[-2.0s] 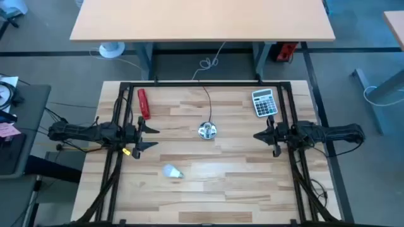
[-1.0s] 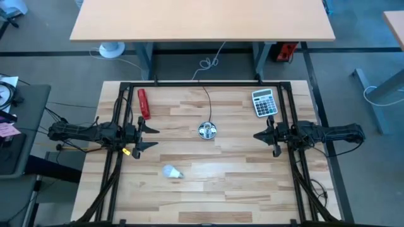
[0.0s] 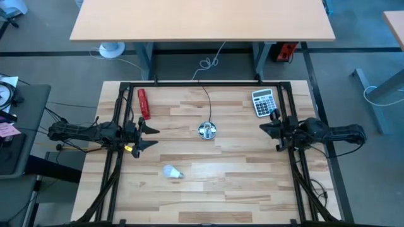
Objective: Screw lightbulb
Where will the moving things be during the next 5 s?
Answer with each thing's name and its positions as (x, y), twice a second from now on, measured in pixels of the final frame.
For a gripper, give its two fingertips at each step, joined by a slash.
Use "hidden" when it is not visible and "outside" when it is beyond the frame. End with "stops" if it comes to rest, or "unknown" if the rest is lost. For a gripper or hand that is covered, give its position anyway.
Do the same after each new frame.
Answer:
white lightbulb: (172, 172) (172, 172) (172, 172) (172, 172) (172, 172) (174, 172) (177, 172) (179, 170) (180, 158) (183, 148) (187, 143)
left gripper: (160, 131)/(158, 142) (160, 131)/(158, 141) (161, 134)/(159, 144) (162, 145)/(161, 154) (160, 157)/(158, 165) (163, 161)/(162, 170) (167, 163)/(165, 171) (171, 162)/(169, 172) (170, 150)/(168, 161) (172, 140)/(171, 152) (180, 136)/(179, 151)
right gripper: (259, 125)/(259, 127) (250, 125)/(250, 128) (221, 126)/(221, 130) (200, 139)/(199, 144) (189, 157)/(189, 166) (182, 167)/(183, 178) (182, 169)/(182, 179) (183, 169)/(183, 176) (183, 158)/(182, 165) (184, 148)/(183, 155) (187, 143)/(186, 150)

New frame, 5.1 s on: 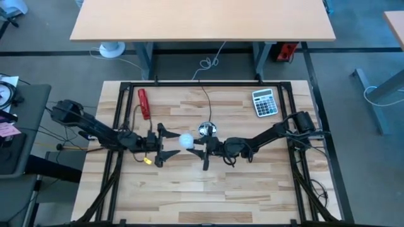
white lightbulb: (187, 143) (187, 143) (187, 143) (188, 146) (191, 149) (193, 150) (193, 149) (193, 149) (193, 148) (199, 140) (205, 129)
left gripper: (181, 135)/(181, 151) (193, 134)/(193, 149) (190, 138)/(191, 149) (188, 141)/(189, 151) (191, 145)/(190, 154) (194, 145)/(193, 154) (194, 145)/(193, 154) (194, 144)/(193, 153) (194, 144)/(193, 153) (192, 137)/(192, 149) (191, 128)/(192, 140)
right gripper: (188, 142)/(187, 149) (188, 142)/(187, 149) (187, 142)/(186, 149) (202, 143)/(201, 154) (203, 143)/(203, 156) (196, 143)/(198, 157) (192, 143)/(197, 156) (191, 141)/(196, 155) (191, 143)/(196, 153) (197, 134)/(202, 145) (202, 123)/(207, 133)

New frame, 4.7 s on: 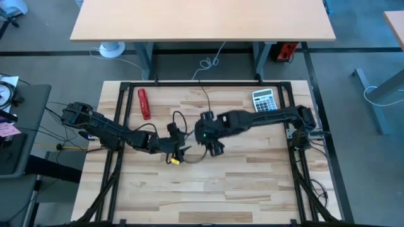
white lightbulb: (204, 135) (205, 125) (206, 118) (207, 119) (206, 122) (205, 125) (204, 125) (203, 124) (202, 124) (202, 127) (203, 128)
left gripper: (191, 133)/(191, 146) (192, 124)/(193, 136) (194, 120)/(195, 131) (197, 120)/(198, 131) (200, 120)/(202, 131) (204, 120)/(206, 131) (206, 121)/(207, 131) (206, 121)/(208, 132) stops
right gripper: (201, 129)/(206, 140) (203, 118)/(208, 129) (204, 111)/(209, 121) (205, 112)/(210, 122) (204, 115)/(209, 125) (202, 118)/(208, 128) (201, 119)/(207, 129) (200, 118)/(205, 129) (200, 118)/(203, 129) (200, 120)/(204, 131) (200, 122)/(207, 131)

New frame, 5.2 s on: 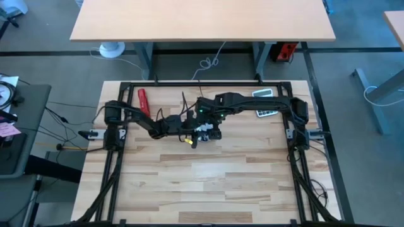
round chrome lamp socket: (203, 134) (206, 137) (209, 138) stops
right gripper: (200, 122)/(208, 131) (203, 124)/(212, 131) (204, 128)/(216, 132) (203, 128)/(215, 134) (204, 126)/(212, 135) (206, 125)/(210, 137) (200, 131)/(216, 134) (202, 131)/(215, 132) (203, 129)/(215, 132) stops

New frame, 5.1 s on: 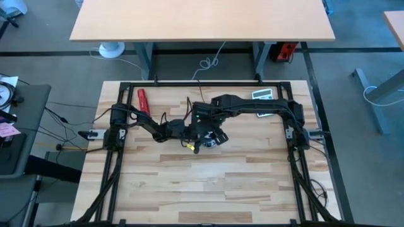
right gripper: (203, 127)/(213, 134) (205, 125)/(211, 136) (207, 125)/(208, 136) (205, 126)/(211, 135) (203, 127)/(214, 133) (203, 127)/(214, 134) (203, 126)/(212, 136) (203, 125)/(211, 138) (210, 114)/(216, 126) (220, 115)/(220, 126) (216, 118)/(219, 129)

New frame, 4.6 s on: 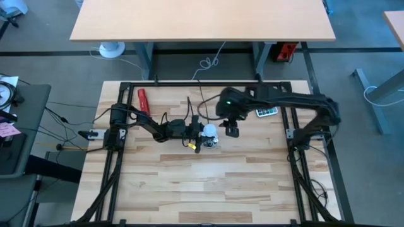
right gripper: (222, 115)/(220, 127) (215, 119)/(219, 130) (208, 123)/(218, 133) (203, 126)/(216, 135) stops

